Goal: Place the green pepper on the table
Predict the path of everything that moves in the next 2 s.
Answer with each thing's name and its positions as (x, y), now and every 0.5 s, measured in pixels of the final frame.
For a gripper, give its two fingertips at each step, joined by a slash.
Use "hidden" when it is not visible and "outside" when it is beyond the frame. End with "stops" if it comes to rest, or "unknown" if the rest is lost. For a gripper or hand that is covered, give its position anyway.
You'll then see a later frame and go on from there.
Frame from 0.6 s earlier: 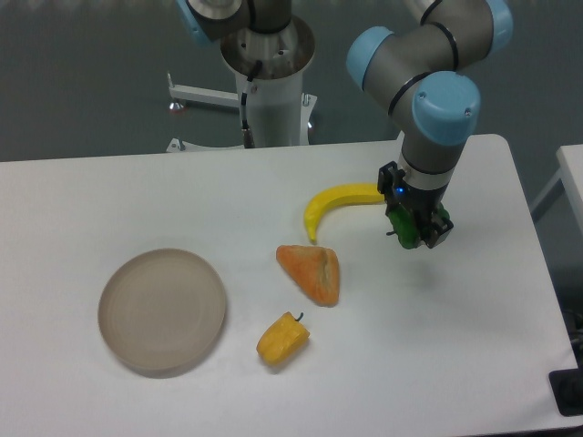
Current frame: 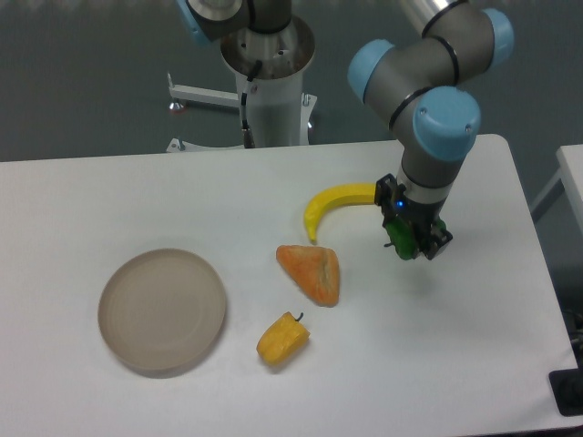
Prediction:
green pepper: (414, 238) (396, 281) (377, 325) (375, 331) (373, 337)
black robot gripper: (407, 226)/(428, 257) (388, 269)/(409, 301) (368, 313)/(391, 345) (364, 292)/(392, 324) (362, 258)/(396, 290)

